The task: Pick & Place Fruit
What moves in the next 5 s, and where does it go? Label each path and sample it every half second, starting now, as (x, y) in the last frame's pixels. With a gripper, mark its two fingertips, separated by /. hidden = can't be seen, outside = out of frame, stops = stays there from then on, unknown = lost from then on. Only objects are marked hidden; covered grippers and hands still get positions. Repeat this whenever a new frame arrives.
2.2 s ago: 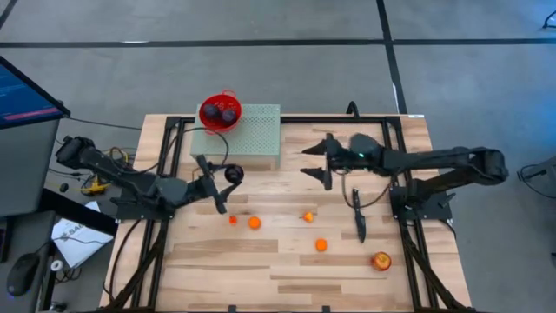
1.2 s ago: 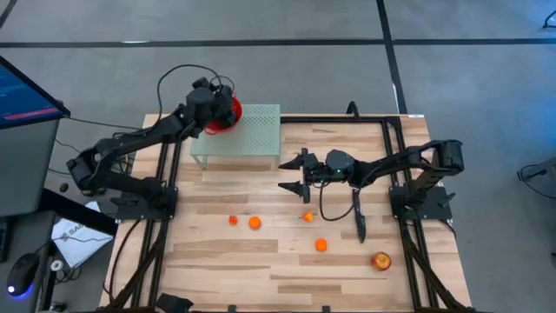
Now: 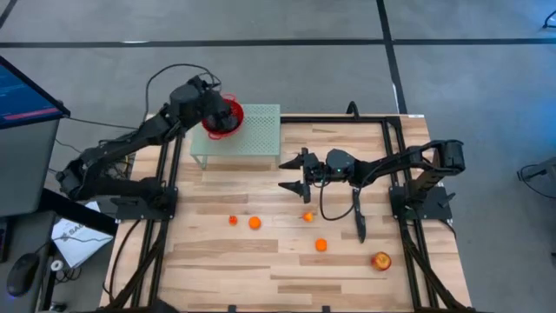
small yellow-orange fruit: (308, 217) (308, 217) hidden hidden hidden (315, 216) (315, 217) (325, 215) (336, 219) (337, 227) (340, 227)
robot's left gripper: (220, 84)/(231, 101) (225, 112)/(233, 130) (244, 172)/(246, 190) (247, 178)/(251, 195) stops
robot's right gripper: (278, 183)/(278, 167) (287, 195)/(287, 179) (300, 226)/(296, 210) (299, 223)/(297, 216) (303, 216)/(303, 215) (307, 218)/(306, 212) (310, 215)/(309, 209) (312, 211)/(312, 211) (326, 220)/(323, 210) (332, 227)/(331, 219) (333, 228)/(334, 223)

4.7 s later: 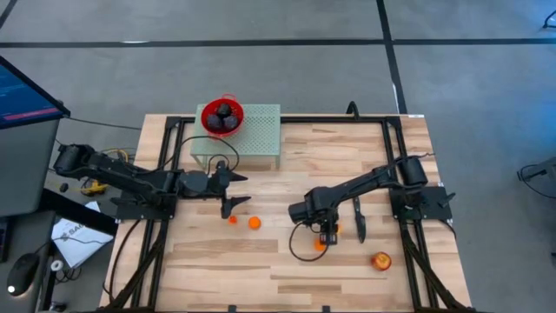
small yellow-orange fruit: (336, 230) (343, 226) (347, 220) (347, 217) (347, 215) (346, 213) (318, 194) (263, 146) (233, 111) stops
robot's left gripper: (248, 180)/(251, 197) (248, 180)/(251, 197) (248, 180)/(251, 197) (248, 180)/(251, 197) (248, 180)/(251, 197) (248, 180)/(251, 197) (248, 180)/(251, 197) (243, 173)/(245, 190) (228, 159)/(230, 178) stops
robot's right gripper: (332, 228)/(332, 222) (331, 226)/(332, 222) (338, 222)/(341, 212) (338, 220)/(338, 212) (341, 220)/(339, 213) (342, 215)/(342, 215) (309, 204)/(309, 204) (261, 136)/(261, 136) (229, 99)/(229, 99) (225, 101)/(225, 101) (225, 104)/(227, 100)

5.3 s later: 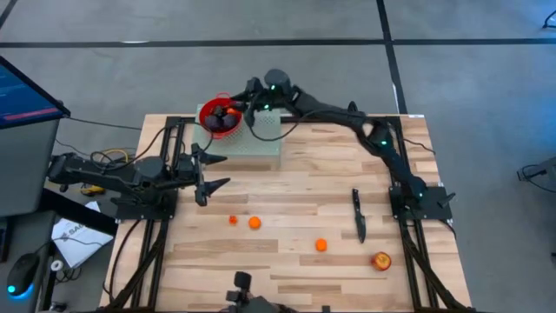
orange mandarin: (255, 223) (255, 223) (255, 223) (255, 223) (255, 223) (255, 223) (257, 216) (244, 152) (230, 110) stops
robot's left gripper: (228, 159)/(230, 178) (230, 166)/(231, 186) (239, 198)/(237, 217) (254, 215)/(251, 232) (257, 216)/(254, 233) (258, 219)/(256, 231) (261, 216)/(259, 227) (251, 150)/(254, 162) (227, 100)/(234, 108) stops
robot's right gripper: (229, 104)/(231, 98) (273, 140)/(272, 137) (292, 191)/(292, 191) (295, 199)/(295, 199) (292, 204)/(292, 204) (292, 202)/(292, 201) stops

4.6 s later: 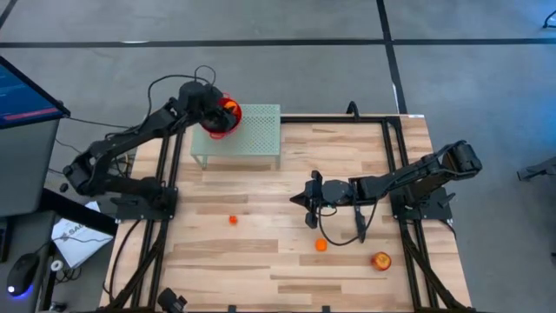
orange mandarin: (321, 245) (321, 245) (321, 245) (320, 244) (308, 226) (274, 175) (233, 115) (235, 112) stops
robot's left gripper: (224, 98)/(234, 108) (227, 106)/(236, 119) (238, 147)/(243, 162) (240, 149)/(245, 164) (238, 147)/(243, 162) (213, 135)/(218, 149) (217, 139)/(222, 153) stops
robot's right gripper: (290, 200)/(290, 200) (291, 206)/(291, 205) (329, 254)/(324, 237) (321, 251)/(318, 235) (316, 245)/(315, 236) (262, 165)/(264, 155) (230, 121)/(233, 111) (230, 118)/(236, 107) (230, 111)/(236, 98) (277, 155)/(276, 139) (334, 200)/(333, 186)

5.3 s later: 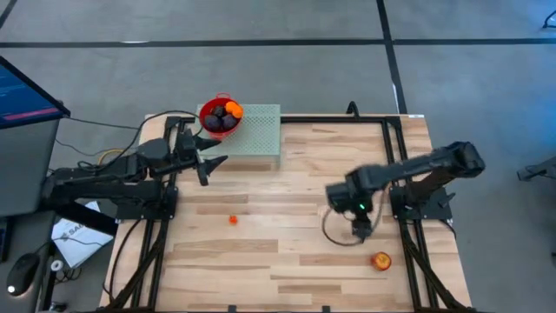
red-yellow apple: (381, 261) (381, 261) (374, 270) (366, 270) (363, 270) (359, 269) (337, 246) (309, 217) (287, 195) (286, 201) (285, 206)
robot's left gripper: (222, 142)/(227, 156) (228, 146)/(234, 160) (228, 145)/(234, 159) (228, 145)/(234, 159) (228, 145)/(234, 159) (228, 145)/(234, 159) (236, 155)/(239, 171) (261, 189)/(259, 207) (276, 187)/(272, 208) (282, 186)/(279, 207) (274, 185)/(274, 206)
robot's right gripper: (361, 229)/(361, 216) (396, 264)/(391, 245) (397, 278)/(391, 255) (375, 279)/(374, 256) (359, 278)/(361, 255) (359, 276)/(362, 259) (309, 235)/(311, 219) (283, 200)/(282, 184) (284, 204)/(282, 188) stops

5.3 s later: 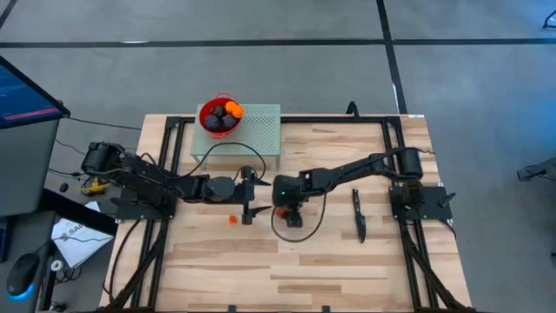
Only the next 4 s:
red-yellow apple: (284, 210) (275, 211) (274, 211) (273, 211) (273, 211) (272, 211) (273, 210) (234, 149) (216, 109)
robot's left gripper: (271, 186)/(272, 206) (266, 187)/(267, 208) (253, 190)/(254, 210) (266, 200)/(265, 218) (279, 203)/(278, 223) (277, 204)/(277, 223) (277, 205)/(278, 220) (248, 148)/(253, 165) (212, 96)/(224, 107)
robot's right gripper: (282, 217)/(281, 203) (274, 223)/(271, 208) (278, 221)/(275, 202) (288, 215)/(291, 198) (287, 216)/(291, 199) (287, 216)/(291, 200) (288, 218)/(291, 201) (286, 217)/(289, 200) (282, 213)/(286, 196)

